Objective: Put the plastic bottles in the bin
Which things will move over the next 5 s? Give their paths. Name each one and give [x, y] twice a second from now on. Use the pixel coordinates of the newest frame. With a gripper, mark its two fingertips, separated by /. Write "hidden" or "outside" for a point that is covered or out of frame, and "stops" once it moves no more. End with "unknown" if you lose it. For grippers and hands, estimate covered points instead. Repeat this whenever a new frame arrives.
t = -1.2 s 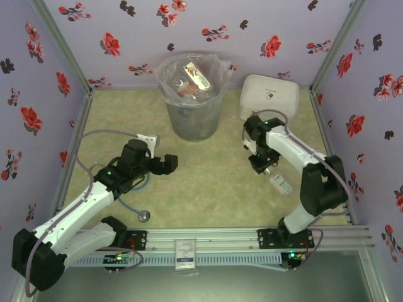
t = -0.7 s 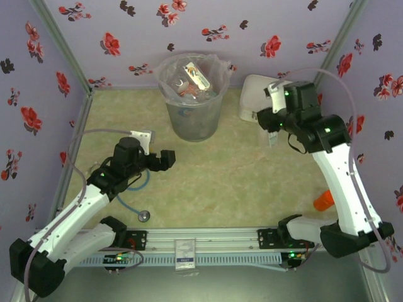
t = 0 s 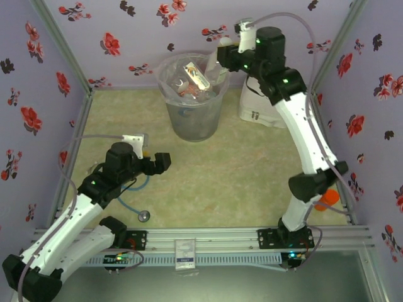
clear plastic bottle: [217, 63] [213, 73] [208, 77] [206, 78] [206, 77] [207, 76] [210, 75] stops
robot's left gripper: [148, 153]/[168, 154] [147, 155]/[167, 156] [148, 157]/[169, 157] [149, 156]/[169, 157] [150, 155]/[171, 156] [150, 156]/[170, 156] [149, 156]/[169, 157] [129, 137]/[154, 137] [106, 151]/[130, 145] [105, 153]/[129, 148] [111, 150]/[134, 149]
robot's right gripper: [220, 49]/[229, 47] [211, 58]/[219, 57] [197, 69]/[213, 64] [200, 70]/[219, 64] [202, 62]/[213, 59] [202, 71]/[212, 67] [198, 75]/[213, 68] [241, 72]/[268, 66] [265, 132]/[290, 133] [265, 144]/[288, 146] [264, 139]/[286, 141]

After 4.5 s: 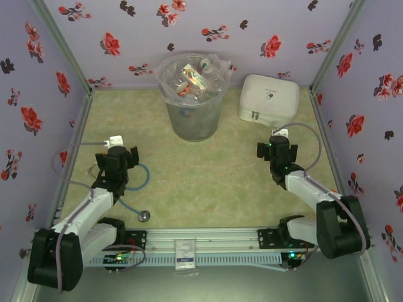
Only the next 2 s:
robot's left gripper: [105, 152]/[129, 148] [111, 150]/[134, 150] [111, 143]/[134, 142] [107, 140]/[130, 138] [108, 140]/[131, 138]
robot's right gripper: [265, 144]/[288, 146] [264, 140]/[286, 141] [264, 139]/[286, 139] [273, 138]/[295, 143] [273, 138]/[294, 142]

